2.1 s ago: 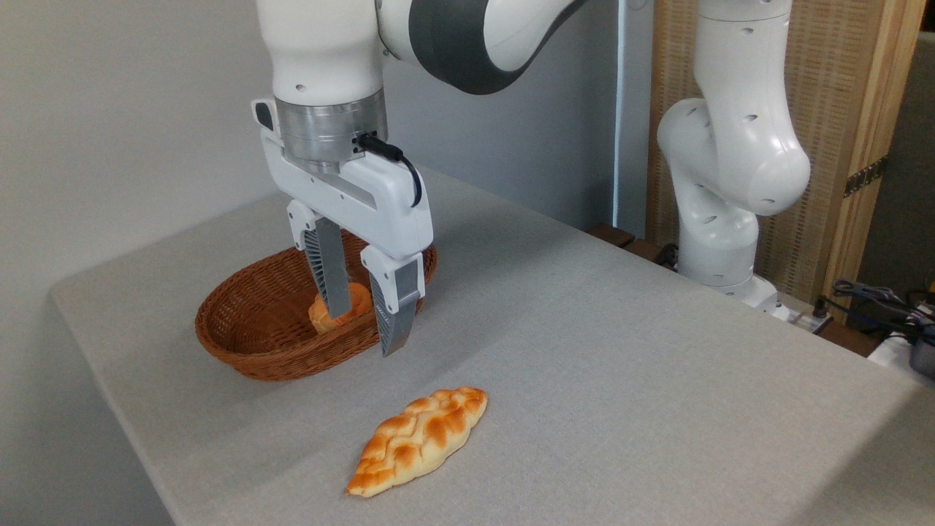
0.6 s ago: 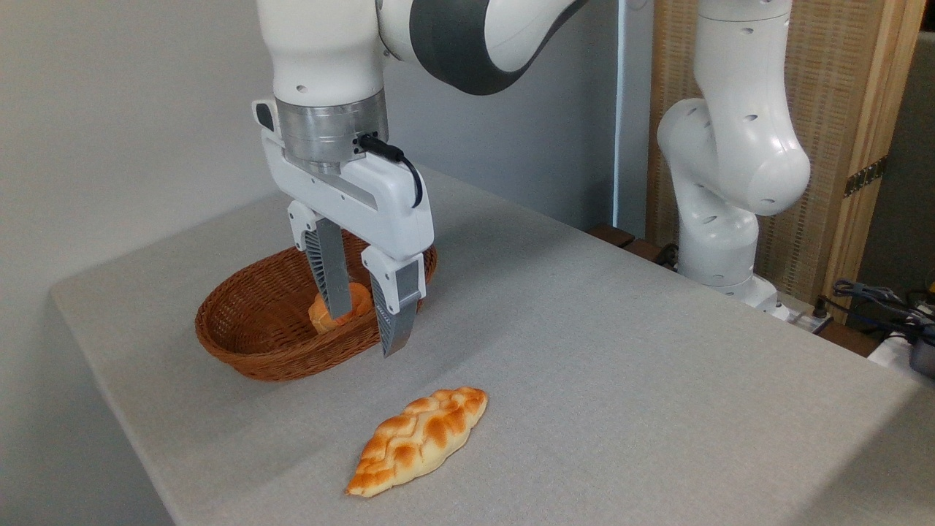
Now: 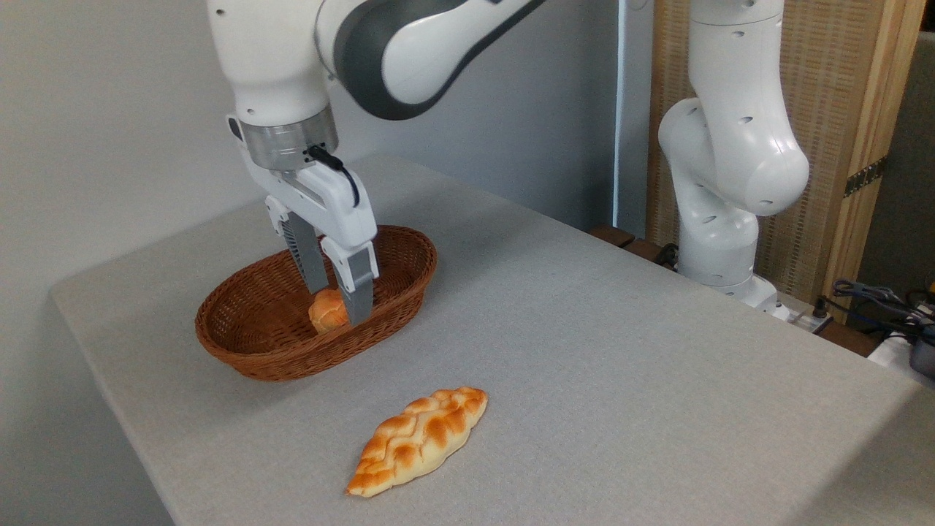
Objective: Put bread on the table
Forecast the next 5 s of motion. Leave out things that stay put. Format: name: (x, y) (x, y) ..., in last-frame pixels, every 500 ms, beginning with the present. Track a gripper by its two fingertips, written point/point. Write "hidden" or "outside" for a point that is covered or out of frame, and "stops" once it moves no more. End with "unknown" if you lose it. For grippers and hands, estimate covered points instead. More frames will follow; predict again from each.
small round bread roll: (340, 311) (340, 311) (340, 312) (339, 313) (335, 307) (330, 300) (334, 285) (345, 277) (376, 305) (401, 330) (405, 343)
robot gripper: (318, 289)/(361, 321) (317, 278)/(354, 305) (323, 286)/(358, 313) (329, 295)/(363, 321) (329, 295)/(357, 318) (328, 294)/(349, 311) (332, 279)/(357, 296) (343, 270)/(373, 288) (373, 295)/(405, 316) (395, 315)/(432, 340) (391, 313)/(438, 345)

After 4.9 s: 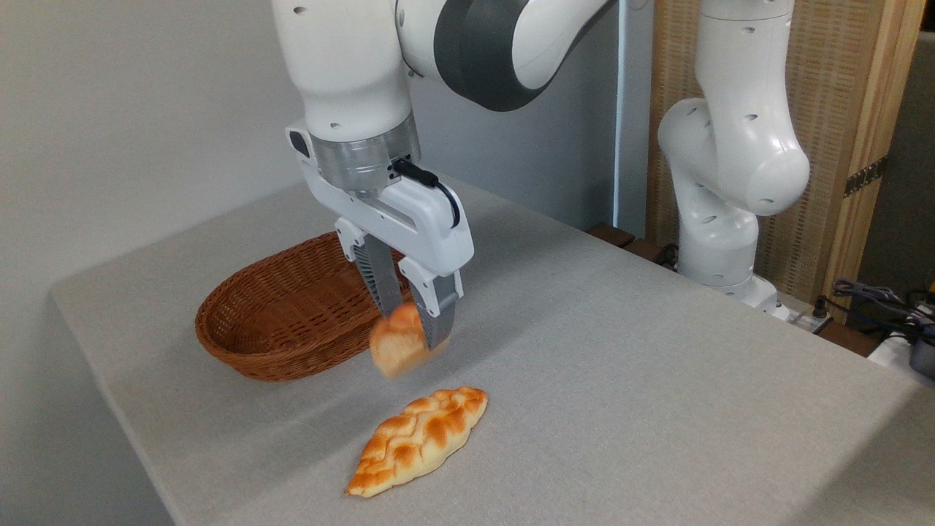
small round bread roll: (406, 340) (399, 355) (403, 361) (407, 367) stops
robot gripper: (392, 313)/(437, 345) (389, 313)/(444, 348) (368, 314)/(423, 351) (347, 316)/(403, 354) (335, 317)/(390, 357) stops

